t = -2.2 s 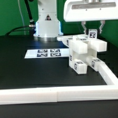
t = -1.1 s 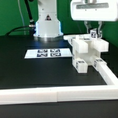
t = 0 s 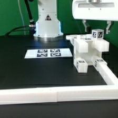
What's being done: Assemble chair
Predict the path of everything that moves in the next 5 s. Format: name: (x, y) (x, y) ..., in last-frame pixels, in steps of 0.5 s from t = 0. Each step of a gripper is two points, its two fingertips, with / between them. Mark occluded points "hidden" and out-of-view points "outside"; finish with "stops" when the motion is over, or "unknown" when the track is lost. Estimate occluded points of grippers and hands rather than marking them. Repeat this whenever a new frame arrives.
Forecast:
white chair assembly: (87, 51) (87, 51) (87, 51) (87, 51) (88, 51) (88, 51) (88, 51) (89, 51) (90, 50) stops
white tagged cube nut: (98, 34) (98, 34) (98, 34) (98, 34) (99, 34) (99, 34) (99, 34) (99, 34) (100, 34) stops
gripper: (90, 32)/(106, 33) (90, 32)/(108, 32) (90, 32)/(108, 31) (91, 33)/(109, 31) (96, 32)/(104, 32) (96, 32)/(104, 32) (96, 32)/(104, 32) (96, 32)/(104, 32) (98, 32)/(104, 32) (94, 32)/(110, 33) (94, 33)/(112, 32)

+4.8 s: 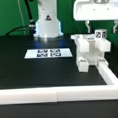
gripper: (93, 33)/(112, 33) (94, 34)/(112, 32) (94, 34)/(111, 32) (96, 34)/(108, 32) (99, 34)/(105, 32) (98, 33)/(106, 33) (98, 33)/(107, 33) (94, 33)/(111, 33) (93, 33)/(112, 33) (93, 33)/(112, 33) (96, 28)/(115, 27)

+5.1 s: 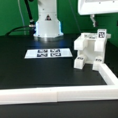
white chair assembly: (91, 49) (91, 49) (91, 49) (92, 49) (92, 49) (92, 49) (92, 50) (91, 50) (88, 50) (84, 51) (81, 51)
white tagged cube nut: (102, 34) (102, 34) (102, 34) (102, 34) (102, 34) (102, 34) (102, 34) (102, 33) (98, 34) (94, 34) (91, 34)
gripper: (98, 27)/(117, 26) (102, 26)/outside (109, 27)/outside (116, 32)/outside (114, 36)/outside (111, 38)/outside (108, 39)/outside (107, 40)/outside (104, 41)/outside (99, 42)/(117, 42) (98, 42)/(116, 43)

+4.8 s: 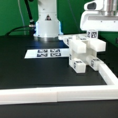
white chair assembly: (82, 51) (79, 52) (76, 53) (73, 54) (72, 54) (72, 54) stops
white tagged cube nut: (92, 34) (89, 35) (86, 35) (83, 36) (82, 36) (81, 36) stops
gripper: (98, 42)/(116, 43) (96, 42)/(114, 43) (92, 43)/(110, 44) (88, 44)/(106, 44) (88, 43)/(106, 43) (92, 41)/(110, 42) (97, 39)/(115, 39) (97, 40)/(114, 40) (94, 41)/(110, 42) (92, 41)/(107, 42) (89, 41)/(104, 42)

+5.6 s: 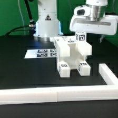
white chair assembly: (71, 54) (71, 54) (71, 55) (71, 56) (70, 61) (70, 64) stops
white tagged cube nut: (81, 37) (81, 37) (81, 37) (81, 38) (81, 41) (81, 44) stops
gripper: (84, 41)/(99, 42) (76, 42)/(90, 42) (75, 42)/(90, 42) (73, 42)/(88, 42) (72, 45)/(88, 45) (72, 47)/(89, 47) (76, 44)/(93, 45) (80, 46)/(95, 46) (80, 46)/(95, 46) (79, 47)/(94, 46) (79, 48)/(94, 47)

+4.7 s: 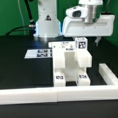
white tagged cube nut: hidden hidden hidden hidden hidden hidden hidden hidden (83, 32) (76, 27) (74, 25)
gripper: (79, 47)/(94, 46) (78, 50)/(93, 49) (77, 52)/(91, 52) (75, 54)/(90, 54) (79, 54)/(86, 54) (79, 54)/(86, 54) (80, 47)/(86, 47) (80, 32)/(87, 32) (80, 30)/(86, 30) (70, 23)/(77, 23) (69, 24)/(77, 23)

